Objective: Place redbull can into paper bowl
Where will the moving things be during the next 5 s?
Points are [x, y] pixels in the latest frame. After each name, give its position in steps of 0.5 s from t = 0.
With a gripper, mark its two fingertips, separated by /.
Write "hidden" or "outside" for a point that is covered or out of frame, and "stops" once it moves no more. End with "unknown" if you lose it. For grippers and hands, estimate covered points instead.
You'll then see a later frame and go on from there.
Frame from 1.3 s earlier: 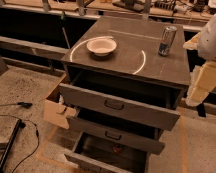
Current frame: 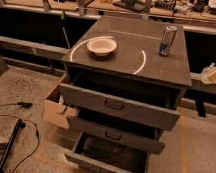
silver and blue Red Bull can: [167, 41] [167, 41] [167, 41] [167, 41] [167, 41] [167, 41] [167, 41] [167, 41] [167, 41] [162, 38] [154, 32]
robot gripper with yellow fingers: [205, 79]/[215, 42] [203, 74]/[215, 42] [202, 69]/[215, 42] [198, 63]/[215, 41] [190, 57]/[215, 38] [179, 50]/[213, 35] [170, 48]/[205, 35] [161, 48]/[193, 36] [155, 46]/[181, 34] [152, 37]/[168, 30] [145, 29]/[157, 24]

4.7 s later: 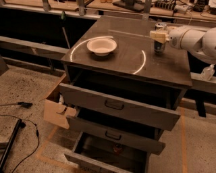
silver and blue Red Bull can: [160, 38] [151, 31] [139, 26] [126, 22] [114, 20] [107, 23] [102, 27] [98, 31] [98, 36] stops
robot gripper with yellow fingers: [152, 34]/[164, 28] [142, 27]/[154, 22] [130, 22]/[142, 16] [117, 17]/[129, 12] [106, 15]/[117, 11] [99, 17]/[110, 13] [94, 22]/[105, 17] [89, 28]/[101, 21] [86, 33]/[101, 23] [85, 38]/[110, 20] [89, 33]/[116, 13]

